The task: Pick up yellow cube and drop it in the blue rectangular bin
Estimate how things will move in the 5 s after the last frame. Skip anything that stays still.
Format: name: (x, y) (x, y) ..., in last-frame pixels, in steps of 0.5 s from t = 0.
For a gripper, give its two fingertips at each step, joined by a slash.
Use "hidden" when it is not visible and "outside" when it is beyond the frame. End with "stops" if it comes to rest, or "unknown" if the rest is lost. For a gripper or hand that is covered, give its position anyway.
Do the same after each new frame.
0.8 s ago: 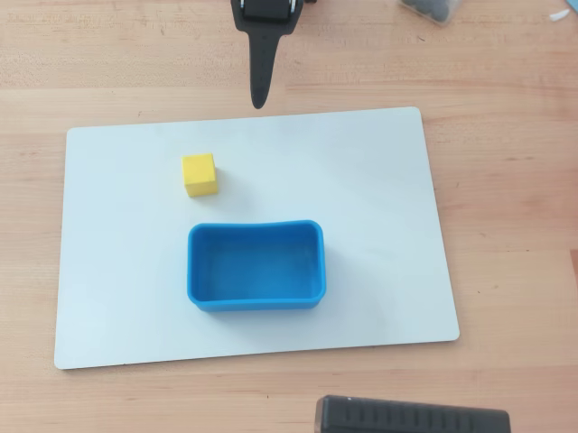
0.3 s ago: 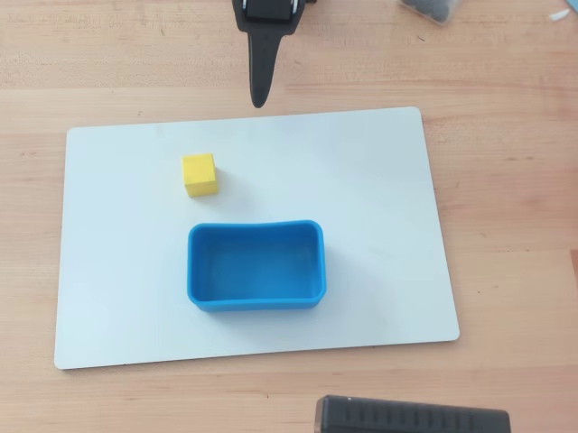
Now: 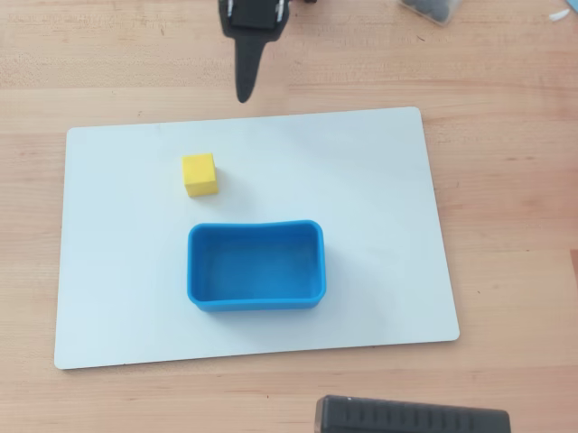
yellow cube: (200, 175) (200, 175) (200, 175) (200, 175) (200, 175) (201, 176) (200, 174) (209, 165) (220, 155) (236, 193) (252, 231)
gripper: (243, 108)/(243, 108) (201, 118)/(201, 118) (214, 163)/(214, 163) (197, 167)/(199, 157) (196, 163)/(201, 135) (185, 176)/(191, 149) (194, 173)/(199, 146) (193, 175)/(196, 159) (214, 166)/(217, 149) (254, 186)/(256, 168) (250, 240)/(253, 223)

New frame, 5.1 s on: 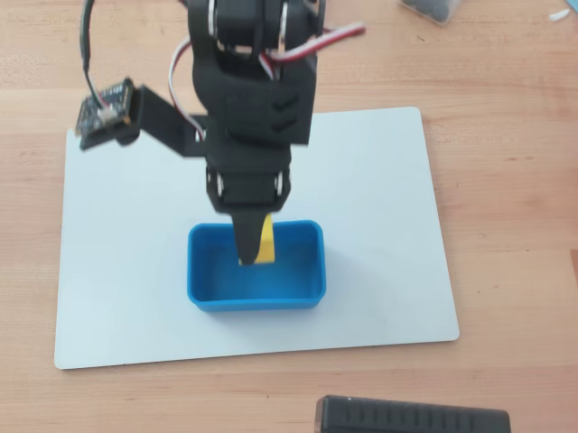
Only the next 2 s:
yellow cube: (256, 239) (259, 251) (263, 264) (266, 276) (266, 276)
gripper: (249, 254)/(252, 236) (248, 272)/(251, 254) (250, 258)/(253, 238) (257, 179)/(257, 179) (269, 108)/(269, 108)

